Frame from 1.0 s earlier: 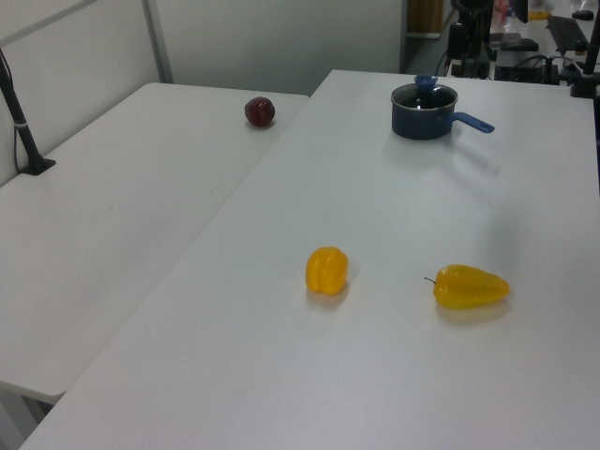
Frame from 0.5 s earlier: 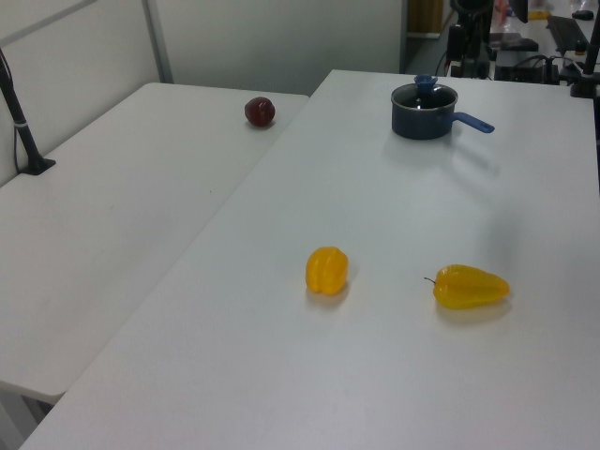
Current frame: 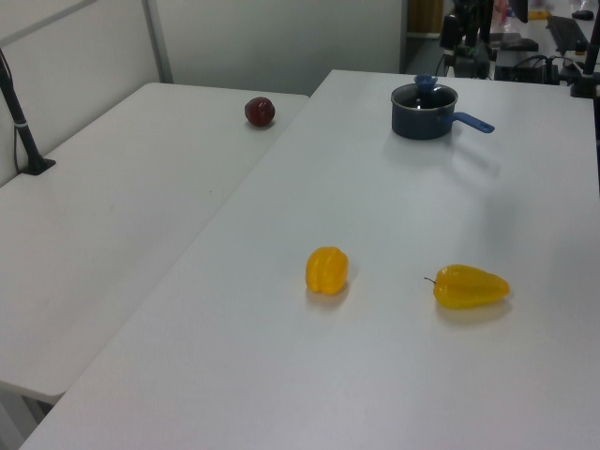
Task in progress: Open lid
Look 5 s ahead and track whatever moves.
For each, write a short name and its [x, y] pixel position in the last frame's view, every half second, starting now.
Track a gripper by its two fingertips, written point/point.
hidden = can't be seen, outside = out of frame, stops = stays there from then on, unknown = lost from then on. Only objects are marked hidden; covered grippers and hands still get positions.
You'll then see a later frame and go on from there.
glass lid with blue knob: [424, 94] [424, 94] [424, 94] [424, 94] [424, 94] [424, 94] [423, 93] [410, 94] [382, 130] [365, 183] [355, 208]
gripper: [468, 46]/[449, 64] [452, 41]/[428, 55] [444, 53]/[420, 64] [439, 67]/[415, 78] [436, 73]/[411, 82] [434, 79]/[413, 87] [431, 80]/[415, 86] [424, 64]/[408, 70] [383, 118]/[369, 126] [366, 166]/[354, 177] [354, 191]/[344, 204]

